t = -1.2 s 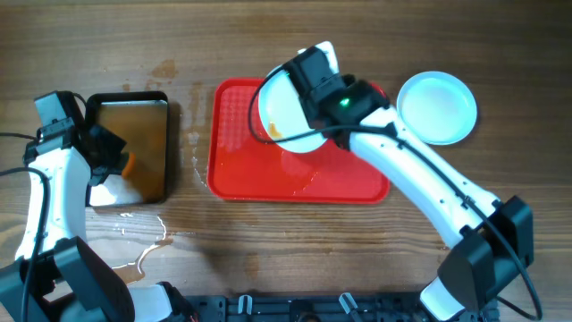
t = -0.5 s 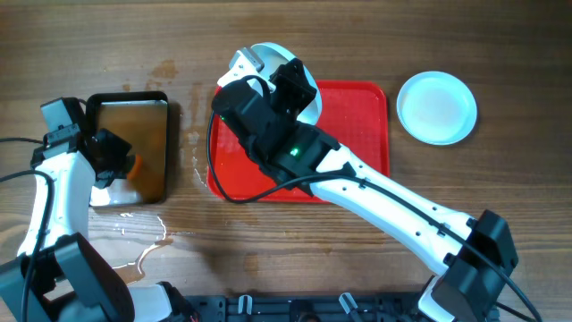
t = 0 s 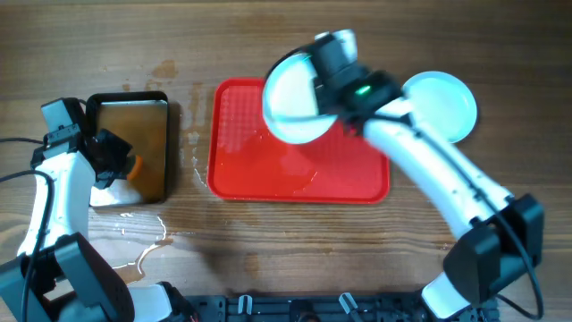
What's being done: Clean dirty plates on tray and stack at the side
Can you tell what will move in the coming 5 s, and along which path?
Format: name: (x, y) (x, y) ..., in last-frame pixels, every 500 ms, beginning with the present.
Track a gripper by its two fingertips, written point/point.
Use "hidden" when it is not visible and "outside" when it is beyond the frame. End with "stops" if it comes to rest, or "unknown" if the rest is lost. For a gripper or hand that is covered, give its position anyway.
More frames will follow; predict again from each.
light blue plate: (301, 98) (443, 77) (437, 105) stops
orange and green sponge: (122, 165) (122, 165) (118, 155) (115, 164) (111, 162) stops
robot's left gripper: (120, 160)/(120, 160) (120, 160)/(120, 160) (116, 151)/(116, 151) (109, 164)/(132, 132) (102, 152)/(129, 116) (106, 155)/(132, 120) (106, 155)/(132, 120) (106, 155)/(133, 120) (106, 155)/(133, 120) (106, 155)/(133, 120) (109, 159)/(135, 124)
robot's right gripper: (343, 83)/(343, 83) (481, 99)/(481, 99) (427, 96)/(440, 110) (325, 112)/(347, 116) (334, 120)/(360, 118) (354, 148)/(397, 143) (354, 139)/(399, 138) (395, 166)/(435, 158) (421, 160)/(462, 165) (423, 160)/(467, 166) (423, 160)/(467, 166)

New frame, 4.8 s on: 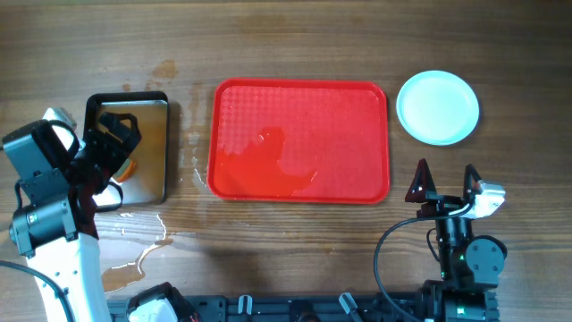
robot's left gripper: (106, 155)/(133, 120) (150, 160)/(188, 140) (168, 180)/(205, 176) (164, 172)/(202, 172) (155, 171)/(196, 170) (150, 170)/(194, 170) (151, 169)/(198, 172) stops

